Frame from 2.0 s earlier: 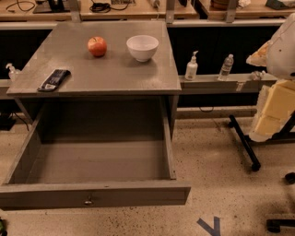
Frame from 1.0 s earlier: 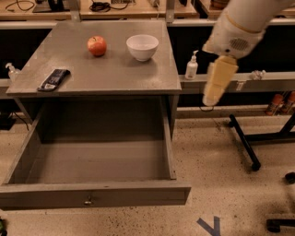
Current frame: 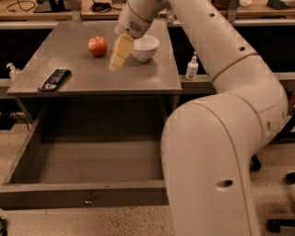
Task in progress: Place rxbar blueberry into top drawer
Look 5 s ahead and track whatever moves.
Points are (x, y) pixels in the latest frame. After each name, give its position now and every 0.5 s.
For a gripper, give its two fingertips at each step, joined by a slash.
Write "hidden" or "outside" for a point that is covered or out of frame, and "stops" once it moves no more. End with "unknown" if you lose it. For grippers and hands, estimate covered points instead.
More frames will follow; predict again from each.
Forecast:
robot gripper: (114, 71)/(112, 67) (104, 58)/(102, 54) (88, 58)/(85, 54) (64, 65)/(61, 62) (40, 73)/(37, 69) (39, 82)/(37, 78) (41, 88)/(38, 83) (43, 87)/(41, 83) stops

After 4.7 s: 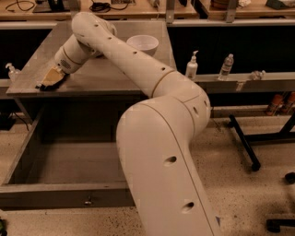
dark blue snack bar: (53, 80) (53, 80) (53, 80) (53, 80) (53, 80) (53, 80) (55, 75) (55, 66) (54, 73) (61, 90) (77, 111)
robot gripper: (44, 87)/(41, 83) (44, 87)/(41, 83) (44, 87)/(41, 83) (44, 87)/(41, 83) (44, 87)/(41, 83) (44, 87)/(41, 83) (47, 81)/(45, 77) (48, 72)/(45, 68) (47, 80)/(45, 75) (54, 97)/(52, 93) (70, 118)/(67, 114)

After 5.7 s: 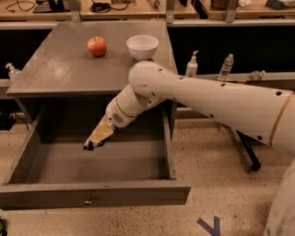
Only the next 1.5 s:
dark blue snack bar: (97, 139) (102, 144) (103, 154) (103, 163)
robot gripper: (90, 145)/(88, 142) (94, 150)/(92, 147) (95, 156)/(92, 152) (94, 159)/(91, 155)

